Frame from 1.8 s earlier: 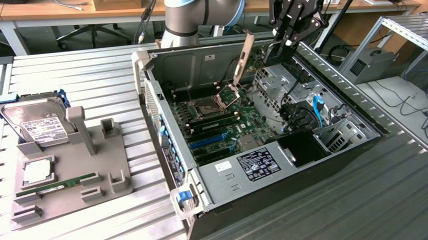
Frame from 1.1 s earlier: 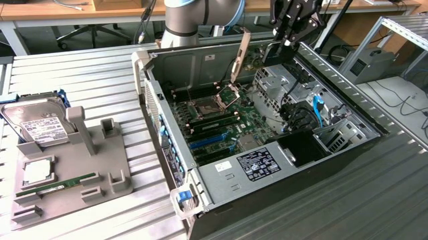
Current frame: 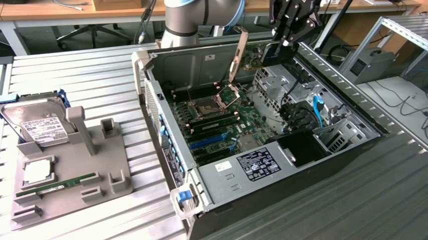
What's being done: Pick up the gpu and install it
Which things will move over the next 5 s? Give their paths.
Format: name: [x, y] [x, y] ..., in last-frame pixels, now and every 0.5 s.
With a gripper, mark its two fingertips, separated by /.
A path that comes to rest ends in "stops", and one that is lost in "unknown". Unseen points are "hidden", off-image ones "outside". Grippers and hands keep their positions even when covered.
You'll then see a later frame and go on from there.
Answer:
green graphics card with black fan: [265, 56] [262, 57] [257, 59] [249, 63] [242, 73] [240, 75] [240, 75] [240, 77] [240, 78] stops
gripper: [275, 46]/[279, 50] [273, 46]/[278, 51] [267, 47]/[272, 52] [258, 51]/[262, 56] [250, 65]/[253, 70] [250, 65]/[253, 70] [249, 65]/[253, 71] [249, 67]/[252, 72] [248, 68]/[252, 73] stops

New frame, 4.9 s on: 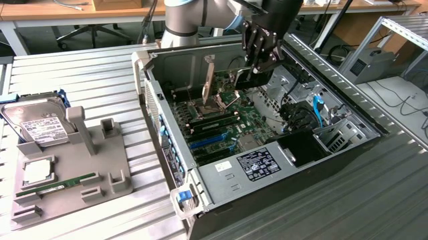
green graphics card with black fan: [239, 81] [239, 82] [238, 83] [238, 84] [238, 85] [237, 86] [237, 87] [237, 87] [236, 88] stops
gripper: [248, 71]/[251, 76] [248, 72]/[251, 77] [247, 73]/[250, 79] [247, 74]/[250, 79] [247, 74]/[250, 79] [246, 75]/[249, 81] [245, 77]/[249, 82] [245, 77]/[249, 82] [245, 77]/[249, 82] [245, 79]/[248, 84] [244, 80]/[247, 85]

